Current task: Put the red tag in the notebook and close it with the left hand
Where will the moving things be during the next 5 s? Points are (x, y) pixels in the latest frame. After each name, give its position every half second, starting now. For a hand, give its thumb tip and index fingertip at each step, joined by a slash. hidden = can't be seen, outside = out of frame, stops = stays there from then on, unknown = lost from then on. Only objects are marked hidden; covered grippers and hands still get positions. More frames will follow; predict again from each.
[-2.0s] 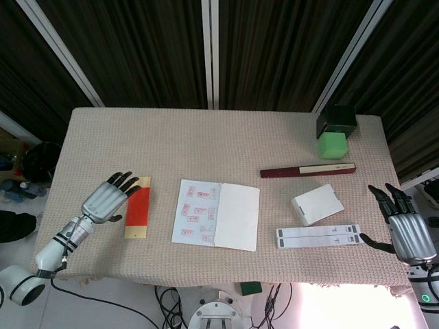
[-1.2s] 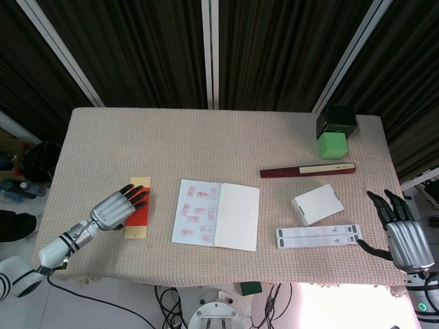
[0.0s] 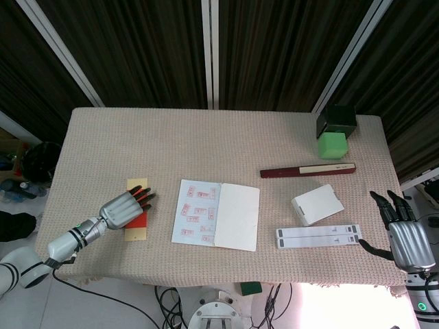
red tag with tan ends: (136, 209) (135, 210) (143, 204) (178, 208) (196, 210) (202, 211) (204, 212) (204, 212) (204, 212) (205, 213) (206, 215)
left robot hand: (130, 223)/(151, 206) (129, 223)/(150, 206) (137, 217)/(157, 200) (176, 220)/(195, 208) (194, 221)/(212, 210) (199, 221)/(218, 208) (199, 214)/(218, 199) (197, 191)/(210, 176) (201, 188)/(213, 174) (203, 190)/(215, 177) (202, 193)/(217, 176)

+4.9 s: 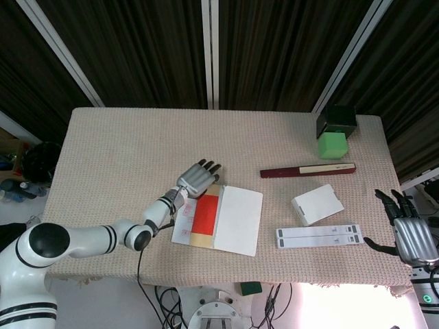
left robot hand: (205, 192)/(219, 178) (189, 199)/(211, 171) (192, 202)/(215, 175) (202, 200)/(223, 178) (206, 200)/(227, 178) (192, 202)/(215, 174) (162, 208)/(179, 176) (184, 248)/(208, 221) (211, 258)/(239, 235) (222, 258)/(248, 234) (222, 250)/(244, 222)

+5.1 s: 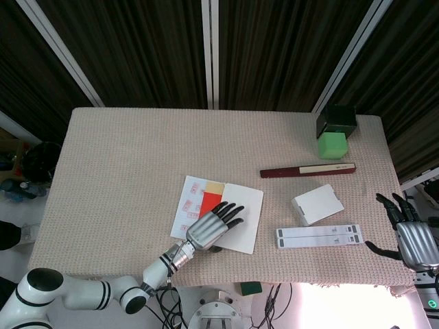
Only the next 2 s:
red tag with tan ends: (209, 213) (207, 206) (206, 202) (202, 199) hidden
notebook with orange cover: (217, 215) (209, 202) (202, 196) (198, 196) (198, 195)
left robot hand: (222, 249)/(244, 220) (218, 236)/(232, 203) (215, 229)/(223, 193) (206, 225)/(208, 187) (195, 223)/(190, 184)
right robot hand: (365, 242)/(376, 194) (362, 240)/(371, 191) (359, 239)/(368, 190) (358, 238)/(365, 189) (355, 236)/(363, 188)

